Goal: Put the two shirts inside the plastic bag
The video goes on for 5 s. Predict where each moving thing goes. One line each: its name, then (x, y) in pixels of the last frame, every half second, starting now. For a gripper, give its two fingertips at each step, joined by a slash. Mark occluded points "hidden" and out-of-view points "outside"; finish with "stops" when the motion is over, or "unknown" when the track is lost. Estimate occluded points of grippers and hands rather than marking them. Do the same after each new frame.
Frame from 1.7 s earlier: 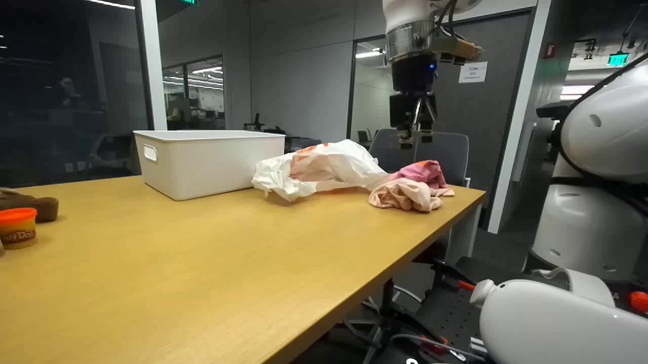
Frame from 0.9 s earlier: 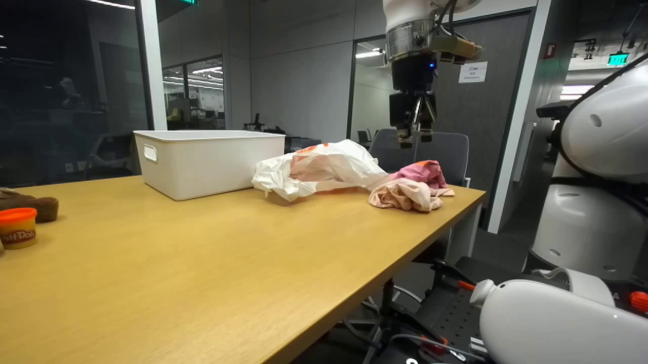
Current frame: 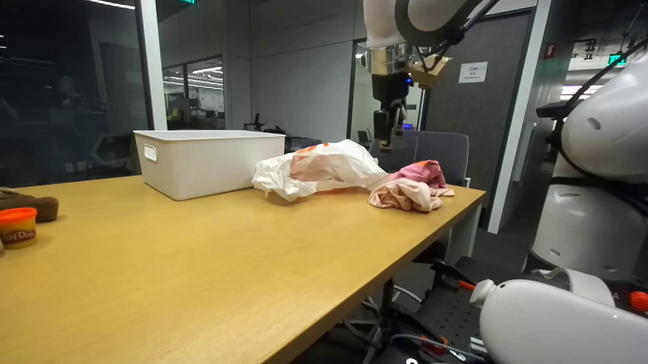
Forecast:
gripper: (397, 135)/(386, 152) (366, 132)/(357, 149) (344, 139)/(336, 157) (345, 147)/(340, 161) (339, 152)/(339, 155) (341, 132)/(340, 132) (338, 119)/(338, 119) (327, 109)/(326, 110) (326, 103)/(320, 109) (344, 121)/(329, 137) (402, 131)/(387, 149)

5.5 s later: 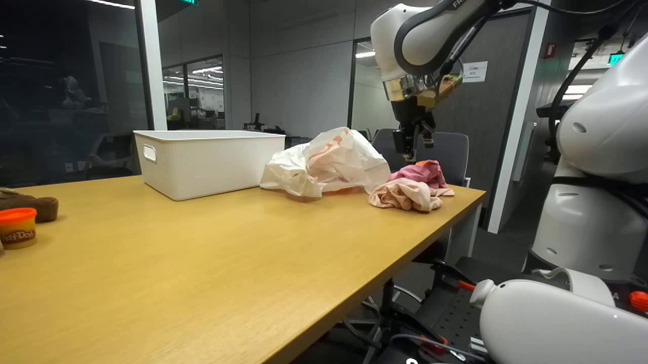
dark pink shirt: (420, 179) (420, 180) (420, 181) (419, 178) (418, 176) (418, 166) (407, 137) (387, 98) (366, 80) (339, 125) (332, 143)
light peach shirt: (406, 195) (407, 194) (408, 193) (411, 190) (412, 189) (414, 181) (413, 159) (406, 128) (389, 117) (363, 163) (359, 174)
gripper: (428, 147)/(412, 163) (434, 163)/(419, 179) (432, 174)/(417, 191) (426, 175)/(419, 182) (421, 174)/(420, 175) (425, 153)/(424, 154) (416, 123)/(415, 124) (415, 61)/(413, 62) (394, 42)/(393, 43) (363, 96)/(362, 96) (356, 125)/(355, 126)

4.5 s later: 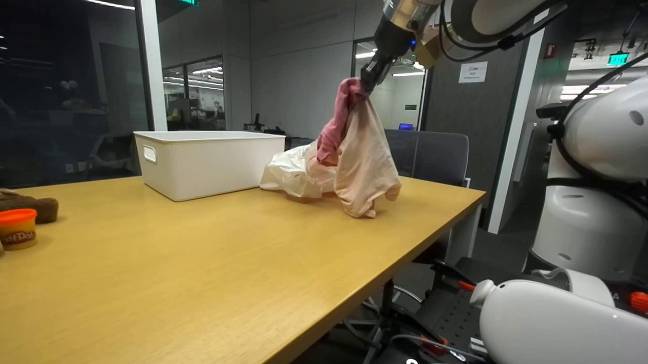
dark pink shirt: (339, 123) (332, 141) (326, 160) (323, 167) (323, 167) (319, 165) stops
light peach shirt: (363, 162) (359, 173) (354, 185) (351, 188) (350, 186) (347, 180) stops
gripper: (364, 93)/(363, 93) (356, 124)/(355, 125) (349, 139)/(349, 140) (338, 152)/(338, 153) (338, 154)/(338, 155) (331, 148)/(329, 149) (329, 146)/(320, 153) (337, 139)/(318, 152) (363, 149)/(345, 157) (371, 165)/(355, 174) (367, 177)/(348, 187)

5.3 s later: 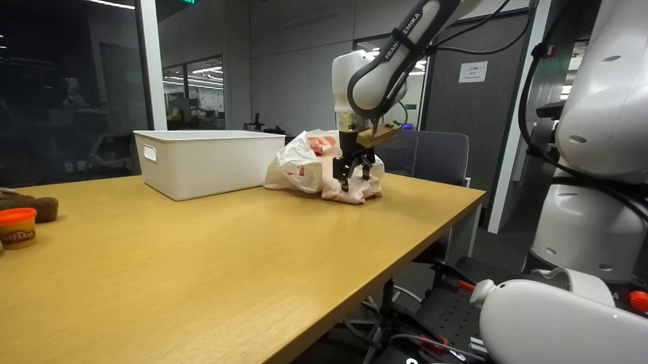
light peach shirt: (348, 181) (348, 182) (344, 177) (340, 168) (337, 167) stops
gripper: (365, 179)/(346, 190) (356, 187)/(344, 194) (348, 185)/(346, 186) (336, 146)/(334, 147) (327, 149)/(325, 150) (318, 155)/(316, 156) (320, 156)/(311, 162) (328, 146)/(310, 156) (345, 145)/(330, 151) (345, 148)/(331, 152) (326, 163)/(309, 168)

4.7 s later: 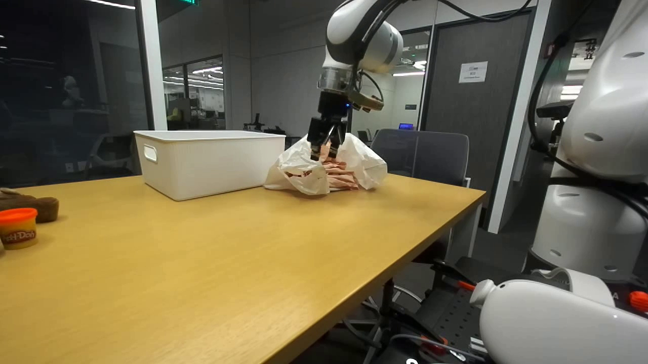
white plastic bag with orange print: (325, 166) (325, 166) (325, 166) (327, 166) (327, 162) (325, 155) (324, 152) (325, 150) (327, 140) (331, 151) (333, 153)
light peach shirt: (335, 171) (335, 171) (335, 171) (335, 171) (336, 171) (335, 165) (333, 164) (331, 163) (324, 156) hidden hidden
gripper: (332, 157)/(316, 160) (325, 167)/(309, 174) (319, 172)/(313, 175) (329, 175)/(329, 175) (327, 139)/(327, 139) (318, 107)/(318, 108) (315, 111)/(315, 111) (314, 103)/(314, 103) (315, 83)/(315, 83) (318, 101)/(315, 104) (339, 107)/(329, 122)

